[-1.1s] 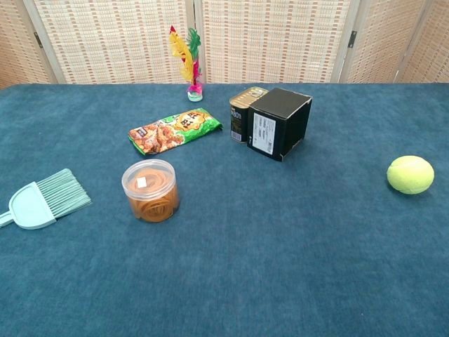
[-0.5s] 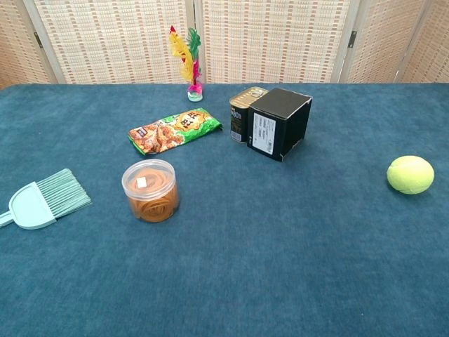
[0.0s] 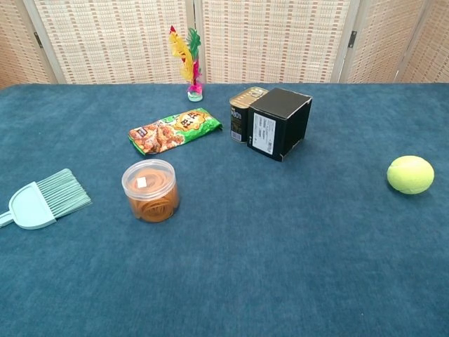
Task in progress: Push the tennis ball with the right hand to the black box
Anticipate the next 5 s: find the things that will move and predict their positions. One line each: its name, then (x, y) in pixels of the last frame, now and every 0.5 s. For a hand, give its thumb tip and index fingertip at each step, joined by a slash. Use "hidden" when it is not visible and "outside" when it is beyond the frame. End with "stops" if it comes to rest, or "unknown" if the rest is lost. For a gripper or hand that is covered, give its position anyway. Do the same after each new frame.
yellow tennis ball: (410, 175) (410, 175) (410, 175) (404, 172) (389, 165) (369, 157) (342, 150) (326, 145) (314, 140) (293, 135) (280, 133)
right robot hand: outside outside outside outside (416, 185)/(423, 200) (393, 180)/(399, 193) (362, 174)/(368, 186) (341, 167)/(347, 179) (332, 159)/(339, 171) (321, 162)/(317, 168) (319, 172)/(294, 158)

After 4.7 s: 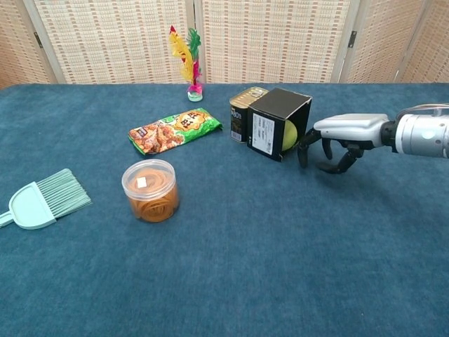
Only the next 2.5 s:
yellow tennis ball: (282, 134) (279, 133) (275, 131) stops
right robot hand: (318, 166)/(304, 166) (320, 176)/(287, 152) (321, 180)/(284, 144) (324, 181)/(285, 139) (342, 176)/(301, 130) (375, 168)/(333, 116)

